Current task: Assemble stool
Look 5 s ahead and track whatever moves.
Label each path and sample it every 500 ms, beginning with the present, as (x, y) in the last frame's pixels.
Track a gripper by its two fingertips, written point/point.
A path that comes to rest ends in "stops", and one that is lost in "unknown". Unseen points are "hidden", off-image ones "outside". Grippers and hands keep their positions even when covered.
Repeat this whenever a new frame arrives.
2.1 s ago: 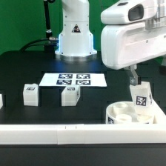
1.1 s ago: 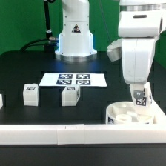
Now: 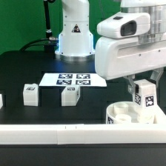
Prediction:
round white stool seat: (130, 116) (129, 115) (129, 115) (128, 113) (126, 110) (124, 109) stops
white tagged stool leg: (145, 99) (145, 99) (146, 99) (147, 99) (145, 98) (142, 98) stops
gripper: (137, 92)/(149, 89) (137, 90)/(154, 90) (144, 89)/(156, 92) (149, 89)/(155, 93) (154, 89)/(150, 94) (155, 87)/(147, 92) (133, 65)/(123, 69) (130, 67)/(122, 71) (110, 67)/(104, 71) (86, 68)/(86, 71) (81, 70)/(91, 72)

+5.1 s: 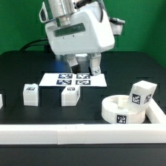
white tagged stool leg: (71, 95) (71, 95) (71, 95) (71, 95) (71, 95) (71, 95) (71, 95) (70, 95) (69, 94) (73, 84) (81, 71)
gripper: (78, 72)/(93, 73) (67, 78)/(92, 75) (57, 87)/(87, 85) (52, 90)/(81, 88) (61, 90)/(88, 86) (52, 83)/(79, 83) (56, 91)/(82, 91) (57, 98)/(83, 98) (61, 99)/(73, 99) (63, 90)/(76, 91) (72, 73)/(86, 74)

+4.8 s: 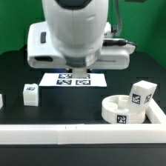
round white stool seat: (123, 109) (123, 109) (123, 109) (123, 109) (123, 109) (123, 109) (123, 109) (124, 109) (121, 109) (120, 109) (118, 109)
white tagged stool leg: (141, 98) (141, 98) (141, 98) (141, 98) (141, 98) (141, 98) (141, 98) (141, 97) (138, 97) (136, 97) (135, 97)
white tagged stool leg: (80, 71) (84, 73) (89, 75) (93, 77) (96, 76) (104, 78) (113, 81) (115, 85) (112, 88) (109, 89) (107, 89)
gripper: (72, 72)/(86, 72) (71, 80)/(86, 80) (80, 70)/(95, 70) (85, 64)/(101, 64) (86, 64)/(102, 63) (100, 65)/(115, 64) (104, 67)/(119, 66) (108, 73)/(123, 72) (106, 77)/(121, 76) (101, 76)/(116, 76) (95, 76)/(124, 75)

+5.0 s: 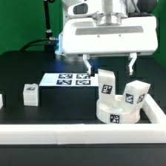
round white stool seat: (118, 109) (118, 109) (118, 109) (118, 109) (118, 109) (118, 109) (118, 109) (118, 110) (120, 110) (121, 110) (123, 111)
white tagged stool leg: (135, 97) (135, 97) (135, 97) (135, 97) (135, 97) (135, 97) (135, 97) (135, 97) (137, 97) (138, 98) (139, 100)
white tagged stool leg: (107, 89) (107, 89) (107, 89) (107, 89) (107, 89) (107, 89) (107, 89) (107, 89) (107, 89) (107, 90) (110, 90)
gripper: (95, 76)/(124, 75) (90, 66)/(121, 65) (90, 69)/(121, 68) (96, 72)/(126, 68) (92, 75)/(120, 70) (95, 77)/(113, 69) (101, 79)/(106, 69) (112, 85)/(106, 74) (108, 83)/(105, 76) (104, 82)/(110, 77) (105, 80)/(118, 78)

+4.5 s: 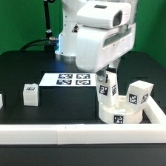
round white stool seat: (121, 110) (123, 111) (126, 113) (128, 114) (129, 116) stops
white tagged stool leg: (138, 98) (139, 100) (140, 102) (141, 105) (140, 107) (140, 108) stops
white tagged stool leg: (107, 90) (110, 90) (112, 91) (115, 92) (116, 93) (118, 94) stops
gripper: (104, 82)/(110, 77) (105, 80)/(118, 78) (107, 79)/(123, 80) (110, 79)/(124, 81) (115, 79)/(122, 83) (120, 80)/(119, 84) (118, 76)/(132, 80) (111, 78)/(138, 78) (112, 81)/(144, 77) (111, 83)/(137, 77) (119, 86)/(130, 79)

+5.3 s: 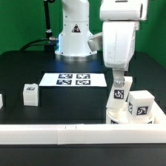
white tagged stool leg: (140, 108) (140, 108) (138, 108) (132, 107) (123, 105) (116, 104) (114, 102) (113, 101) stops
white tagged stool leg: (119, 94) (119, 95) (118, 95) (119, 95) (121, 94) (123, 93) (127, 92) (129, 92) stops
gripper: (120, 86)/(124, 79) (119, 84)/(123, 81) (112, 84)/(125, 82) (109, 84)/(125, 83) (108, 82)/(123, 83) (118, 79)/(125, 82) (128, 79)/(128, 82) (126, 71)/(137, 75) (120, 72)/(145, 72) (119, 75)/(150, 71) (121, 76)/(145, 70)

